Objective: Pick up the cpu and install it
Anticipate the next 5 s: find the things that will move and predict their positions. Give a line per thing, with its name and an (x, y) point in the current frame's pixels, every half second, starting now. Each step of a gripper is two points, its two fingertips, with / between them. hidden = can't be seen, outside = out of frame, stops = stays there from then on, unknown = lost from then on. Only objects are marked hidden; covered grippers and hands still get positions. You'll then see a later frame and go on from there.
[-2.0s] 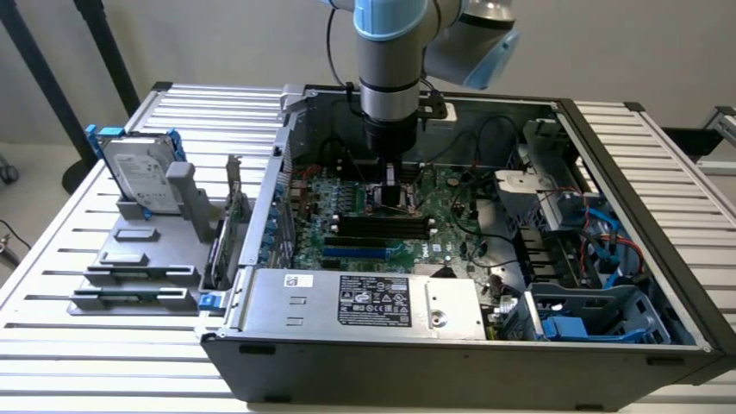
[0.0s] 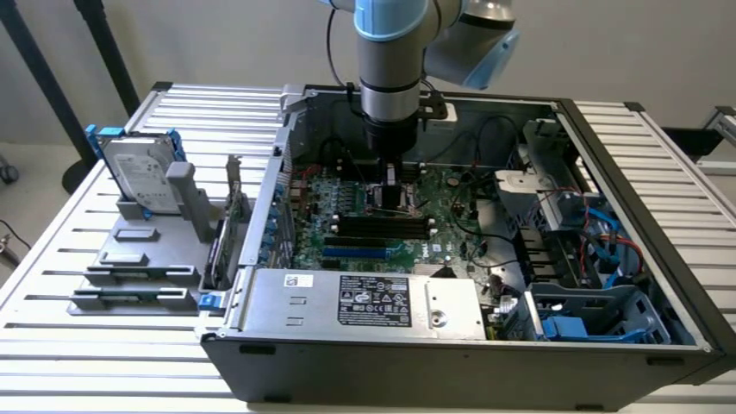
gripper: (391, 211)/(390, 188) (391, 211)/(390, 188) (391, 208)/(390, 185) (390, 205)/(389, 182) (387, 202)/(386, 182) (381, 197)/(381, 185) (373, 191)/(373, 189) (367, 189)/(367, 188) stops

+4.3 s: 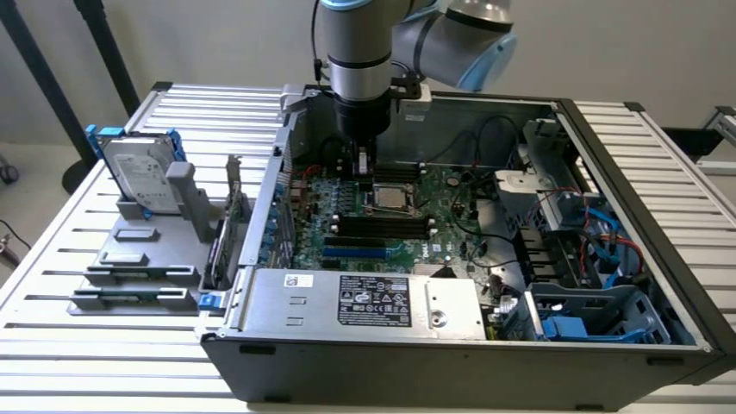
gripper: (367, 189)/(367, 188) (367, 189)/(367, 188) (373, 189)/(373, 188) (387, 186)/(387, 186) (401, 181)/(401, 180) (415, 173)/(415, 173) (429, 169)/(429, 169) (442, 166)/(442, 166) (449, 166)/(449, 165) (452, 167)/(452, 167) (452, 171)/(452, 171)

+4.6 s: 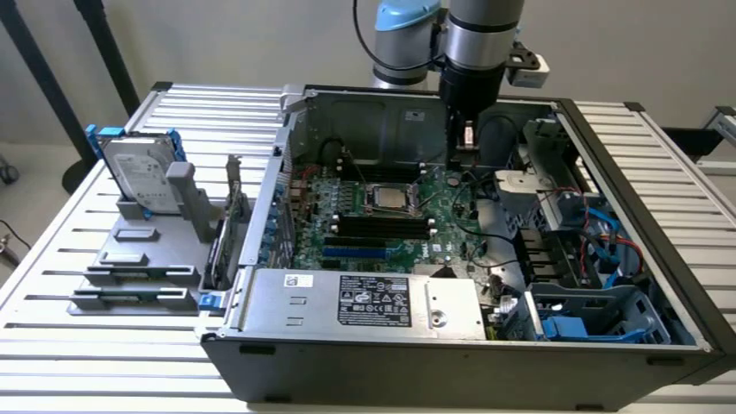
metal CPU socket load plate: (424, 186) (424, 186) (424, 186) (424, 186) (423, 187) (415, 190) (406, 192) (398, 195) (390, 198) stops
gripper: (452, 168)/(452, 167) (452, 172)/(452, 172) (453, 176)/(453, 176) (451, 180)/(451, 179) (442, 179)/(442, 179) (437, 179)/(437, 179) (430, 179)/(430, 178) (420, 178)/(420, 178) (409, 177)/(409, 176) (399, 176)/(399, 176) (388, 176)/(388, 176)

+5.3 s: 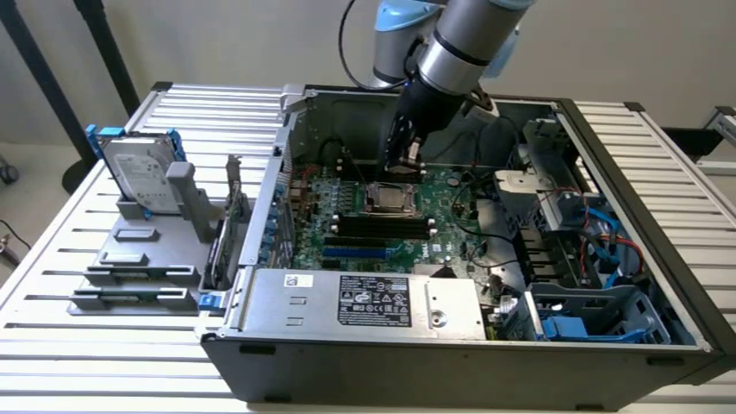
gripper: (383, 177)/(383, 177) (376, 181)/(376, 181) (368, 185)/(368, 185) (368, 188)/(368, 188) (368, 191)/(368, 191) (367, 194)/(367, 194) (368, 195)/(368, 195) (367, 194)/(367, 193) (363, 191)/(363, 191) (357, 192)/(357, 191) (354, 192)/(354, 191)

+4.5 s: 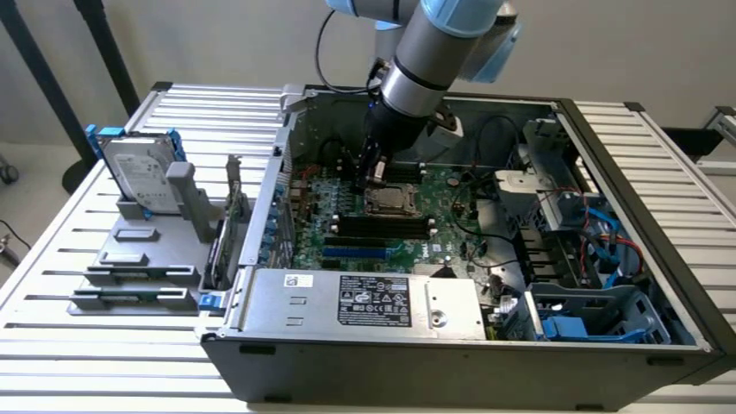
gripper: (357, 192)/(357, 191) (354, 192)/(354, 191) (354, 192)/(354, 191) (354, 192)/(354, 191) (353, 192)/(353, 191) (348, 190)/(348, 190) (344, 187)/(344, 186) (342, 185)/(342, 185) (341, 183)/(342, 183) stops

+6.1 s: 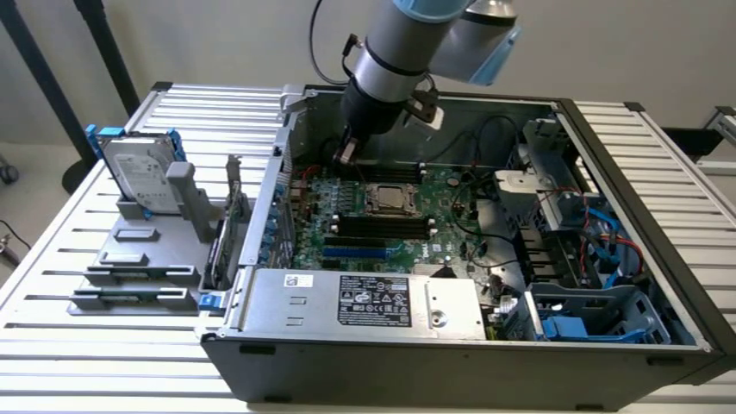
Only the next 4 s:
gripper: (341, 171)/(341, 171) (341, 168)/(341, 167) (341, 164)/(342, 163) (342, 162)/(342, 162) (341, 161)/(341, 160) stops

